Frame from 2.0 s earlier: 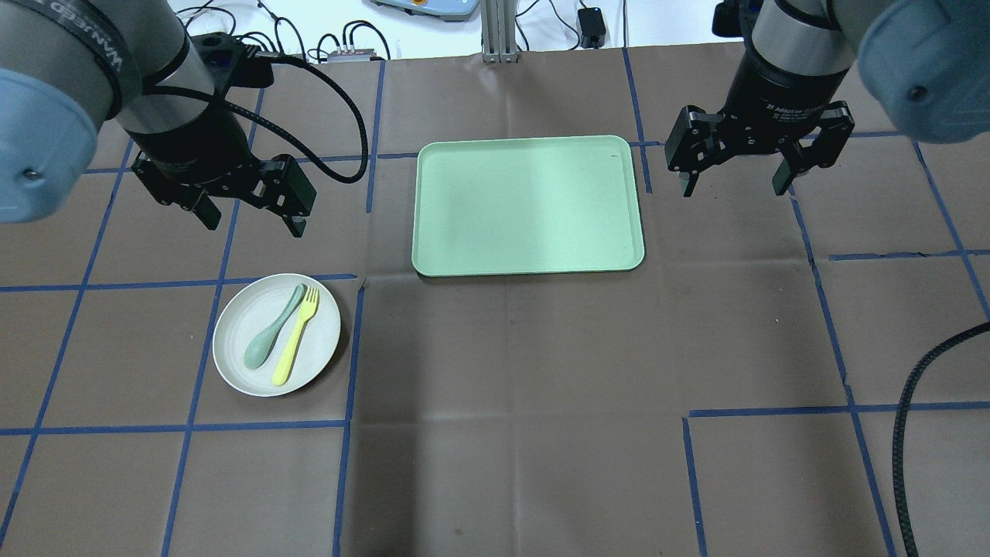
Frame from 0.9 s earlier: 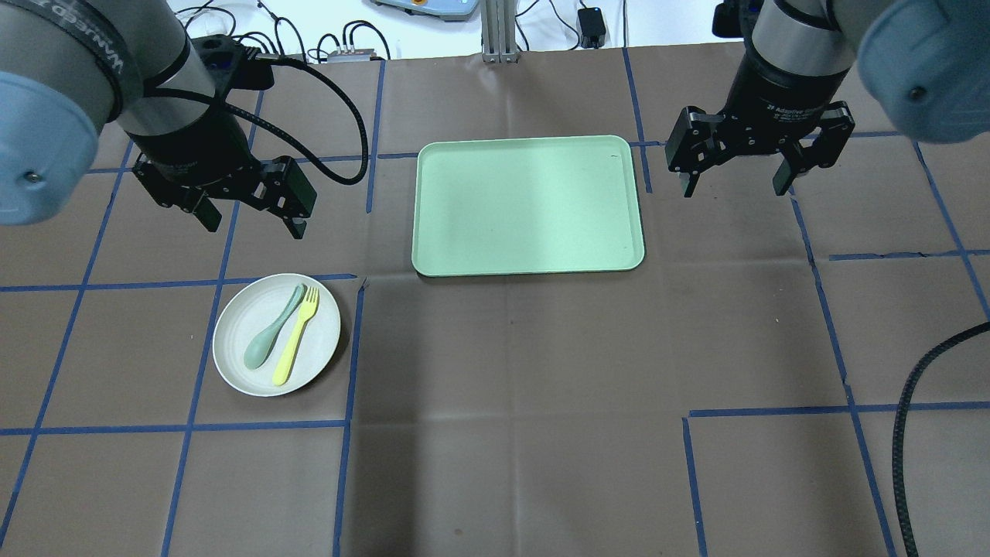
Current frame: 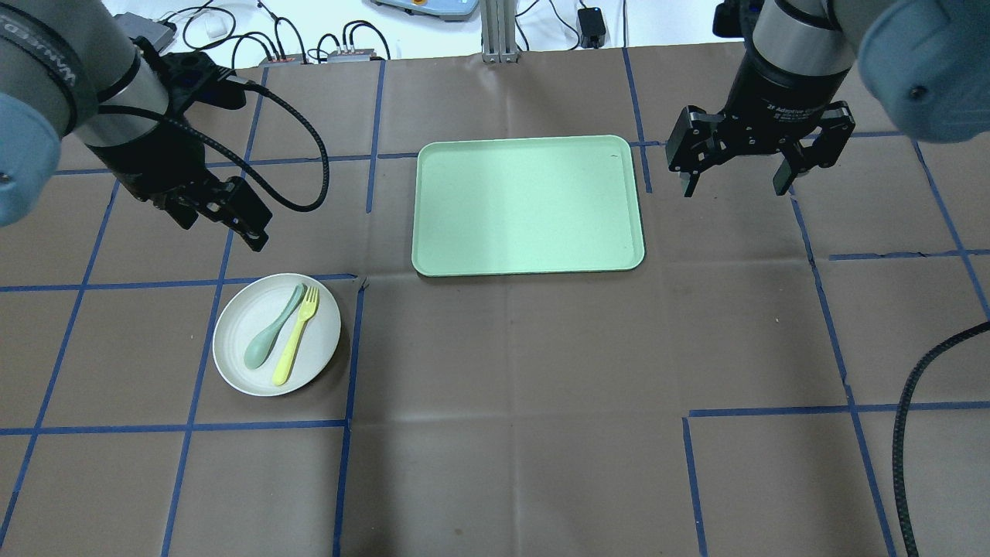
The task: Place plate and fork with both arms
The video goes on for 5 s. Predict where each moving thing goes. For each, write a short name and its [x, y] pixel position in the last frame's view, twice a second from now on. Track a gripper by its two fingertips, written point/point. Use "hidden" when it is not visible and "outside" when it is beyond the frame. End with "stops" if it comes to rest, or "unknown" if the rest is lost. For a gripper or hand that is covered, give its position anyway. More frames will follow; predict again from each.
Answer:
white round plate: [277, 334] [277, 334] [277, 334] [277, 334] [277, 334] [277, 334] [279, 333] [285, 326] [291, 309] [337, 259] [411, 222]
yellow fork: [295, 336] [295, 336] [295, 336] [295, 336] [295, 336] [295, 336] [297, 334] [302, 324] [308, 306] [354, 257] [426, 220]
grey-green spoon: [272, 328] [272, 328] [272, 328] [272, 328] [272, 328] [272, 328] [274, 326] [281, 318] [286, 304] [326, 256] [398, 220]
robot's left gripper: [187, 230]/[248, 249] [155, 249]/[203, 268] [172, 263]/[206, 283] [197, 286]/[224, 300] [212, 297]/[236, 307] [223, 305]/[240, 311] [233, 311]/[238, 312] [240, 305]/[241, 306] [245, 287]/[246, 288] [279, 250]/[281, 250] [349, 217]/[350, 217]

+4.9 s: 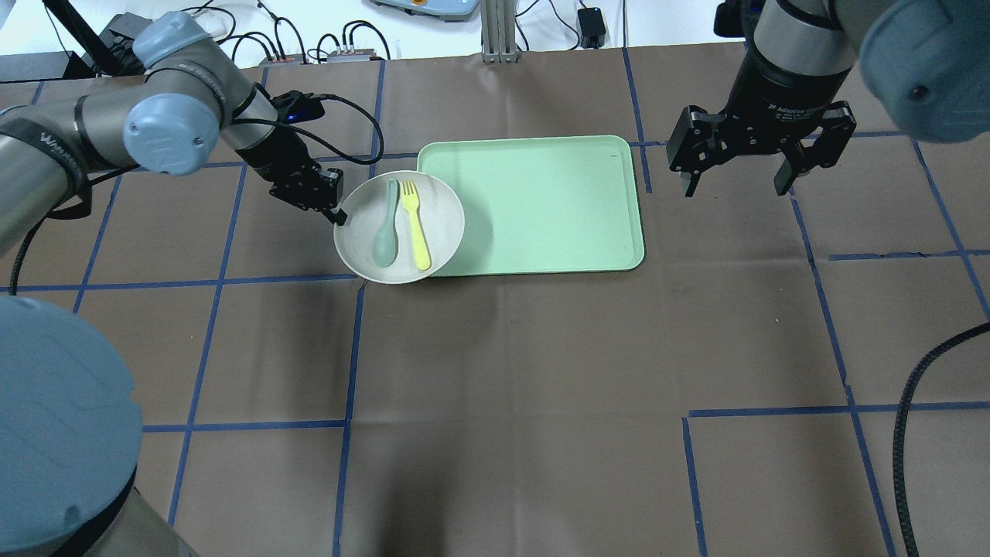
white round plate: [399, 226] [446, 209] [472, 203] [496, 197] [515, 193] stops
yellow fork: [415, 224] [463, 207] [488, 202] [510, 197] [527, 193] stops
grey-green spoon: [387, 224] [434, 207] [459, 201] [483, 196] [501, 192] stops
robot's left gripper: [331, 225]/[332, 225] [406, 194]/[408, 194] [451, 180]/[453, 180] [458, 183]/[459, 183] [454, 182]/[468, 182] [403, 160]/[450, 162] [310, 146]/[371, 151] [248, 192]/[319, 197] [203, 241]/[282, 247] [204, 256]/[283, 263] [196, 245]/[274, 252]
robot's right gripper: [692, 189]/[775, 188] [691, 189]/[775, 188] [691, 189]/[774, 188] [690, 189]/[774, 188] [690, 189]/[774, 188] [689, 189]/[773, 188] [686, 166]/[769, 166] [668, 154]/[748, 156] [649, 138]/[727, 141] [634, 137]/[710, 137] [698, 151]/[782, 152]

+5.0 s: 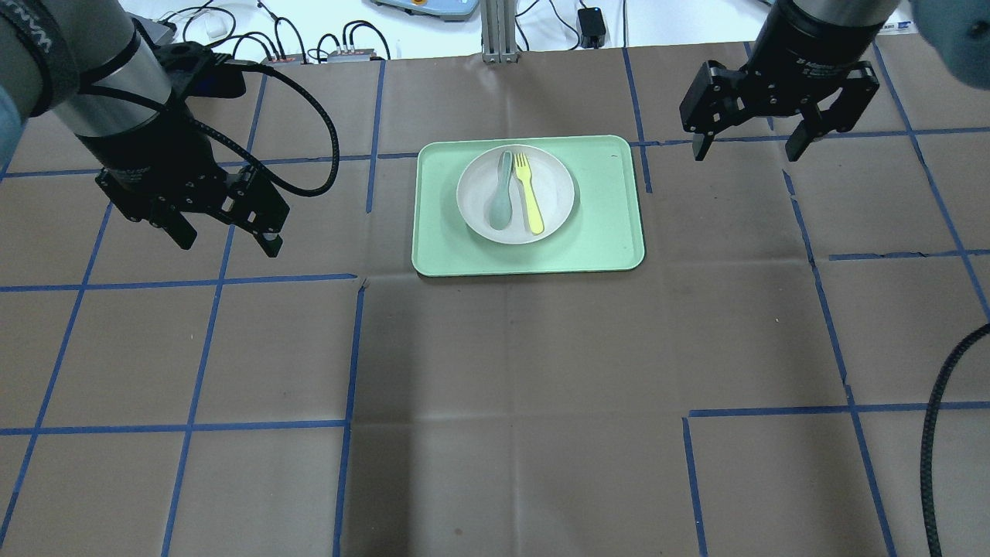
robot's left gripper: [196, 245]/[274, 251] [197, 229]/[274, 235] [201, 218]/[277, 225] stops
robot's right gripper: [699, 151]/[783, 152] [703, 164]/[791, 170] [635, 132]/[711, 134] [556, 131]/[618, 132] [532, 155]/[586, 157] [519, 173]/[568, 173] [522, 182]/[562, 182] [523, 190]/[554, 189] [526, 192]/[550, 192] [527, 195]/[547, 194] [533, 192]/[541, 192]

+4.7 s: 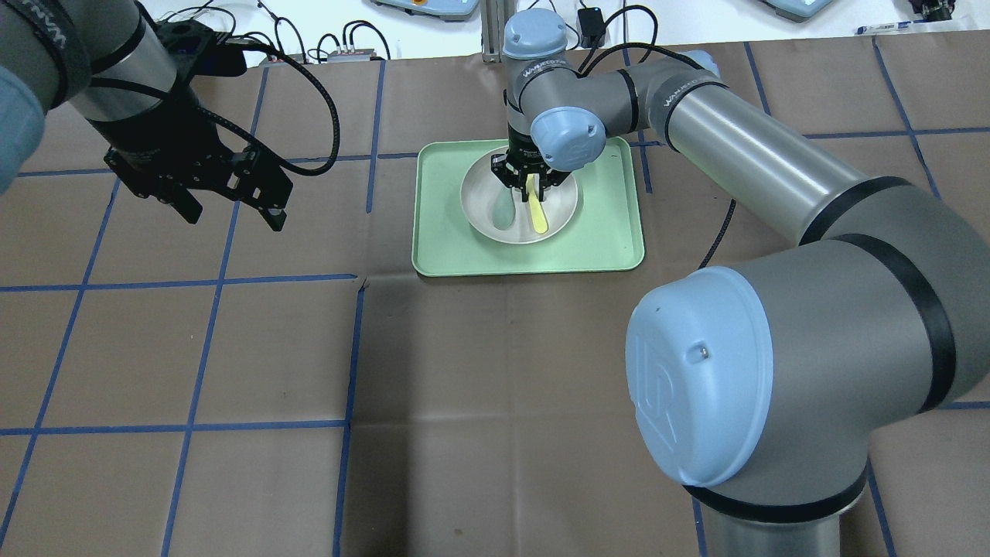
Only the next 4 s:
yellow fork: [534, 193] [544, 187] [554, 180] [576, 178] [615, 190] [611, 196] stops
robot's right gripper: [529, 194]/[545, 194] [532, 188]/[541, 188] [537, 174]/[547, 174] [590, 176]/[599, 176] [614, 189]/[623, 189] [610, 194]/[619, 195] [602, 188]/[627, 189] [609, 167]/[668, 166] [677, 197]/[753, 193]

